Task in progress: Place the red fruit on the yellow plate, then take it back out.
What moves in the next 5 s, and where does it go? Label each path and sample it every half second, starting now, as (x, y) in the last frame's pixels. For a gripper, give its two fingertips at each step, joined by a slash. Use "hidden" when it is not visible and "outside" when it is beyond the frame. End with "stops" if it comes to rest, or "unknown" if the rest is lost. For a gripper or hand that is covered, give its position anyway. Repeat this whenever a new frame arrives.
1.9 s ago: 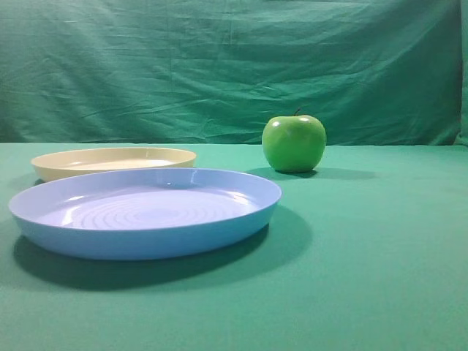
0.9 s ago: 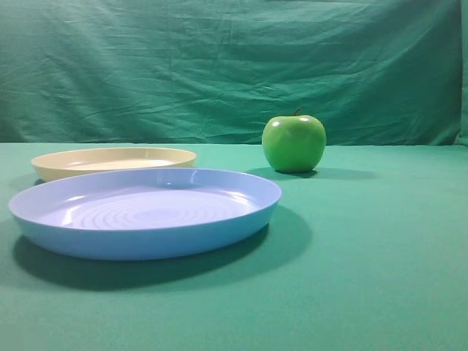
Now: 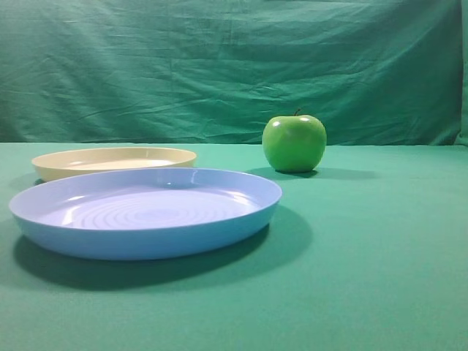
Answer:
red fruit: hidden hidden hidden hidden hidden hidden hidden (302, 7) (169, 46) (130, 123) (126, 150)
black robot gripper: outside outside outside outside outside (464, 199)/(467, 192) outside (354, 30)/(402, 18) outside (105, 131)/(152, 119) (102, 131)/(162, 120)

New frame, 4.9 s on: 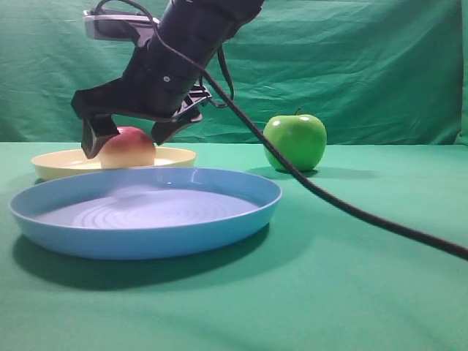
black robot gripper: (89, 156)/(158, 143) (143, 50)/(175, 51) outside outside outside outside outside outside outside outside outside

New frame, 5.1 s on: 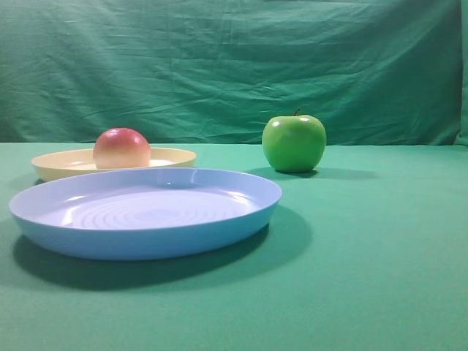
red fruit: (121, 151) (121, 151) (121, 151) (121, 151) (121, 151) (121, 151) (121, 151) (131, 151) (211, 118) (309, 77) (407, 36)
black robot gripper: outside outside outside outside outside (105, 83)/(146, 81) (94, 135)/(156, 125) (105, 162)/(154, 150) (188, 135)/(232, 123) (288, 95)/(331, 83) (388, 56)/(430, 43)

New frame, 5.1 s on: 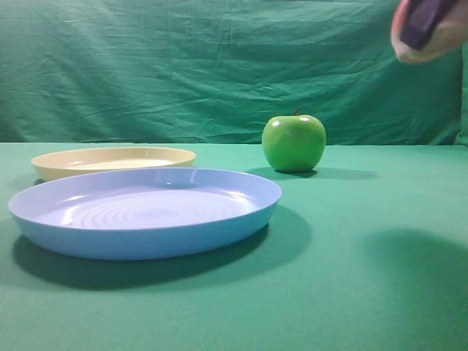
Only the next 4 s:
red fruit: (431, 26) (464, 161) (467, 190) stops
black robot gripper: (412, 46)/(453, 33) (458, 194)/(467, 183) (430, 205)/(467, 196) (411, 2)/(462, 13) outside outside outside outside outside

